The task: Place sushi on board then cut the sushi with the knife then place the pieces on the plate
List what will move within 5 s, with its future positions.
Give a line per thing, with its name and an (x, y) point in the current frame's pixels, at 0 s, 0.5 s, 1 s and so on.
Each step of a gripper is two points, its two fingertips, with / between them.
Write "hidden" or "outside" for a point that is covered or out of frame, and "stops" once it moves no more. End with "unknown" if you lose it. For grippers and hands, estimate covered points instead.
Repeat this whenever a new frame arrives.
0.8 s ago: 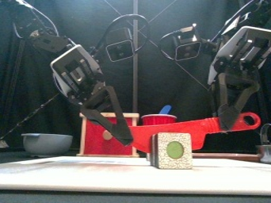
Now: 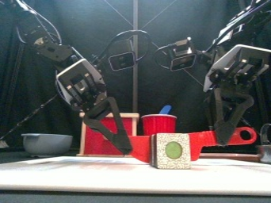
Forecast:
red toy knife: (187, 144) (187, 135) (188, 125) (189, 114) (189, 115) (189, 118) (189, 117) (189, 118) (186, 120) (186, 129) (188, 139)
robot's left gripper: (117, 144)/(114, 144) (118, 143)/(116, 143) (122, 116)/(119, 114) (115, 106)/(111, 103) (114, 114)/(110, 111) (113, 116)/(108, 113) (113, 116)/(108, 113) (112, 115)/(108, 112) (111, 118)/(107, 115) (109, 127)/(105, 124) (106, 136)/(102, 135)
robot's right gripper: (206, 133)/(204, 134) (205, 133)/(203, 134) (203, 117)/(202, 118) (208, 104)/(206, 106) (209, 105)/(207, 107) (209, 110)/(207, 112) (209, 109)/(207, 111) (208, 109)/(206, 111) (204, 110)/(202, 111) (206, 117)/(204, 118) (211, 128)/(209, 129)

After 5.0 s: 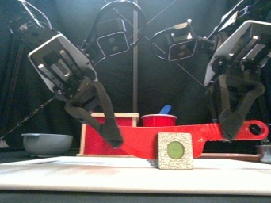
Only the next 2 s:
red toy knife: (188, 139) (191, 137) (183, 119) (176, 102) (169, 84)
robot's left gripper: (106, 136)/(102, 135) (104, 136)/(98, 134) (111, 104)/(106, 100) (116, 83)/(109, 77) (123, 88)/(114, 76)
robot's right gripper: (211, 128)/(209, 129) (214, 125)/(212, 127) (208, 102)/(206, 105) (202, 89)/(200, 91) (196, 81)/(194, 83)

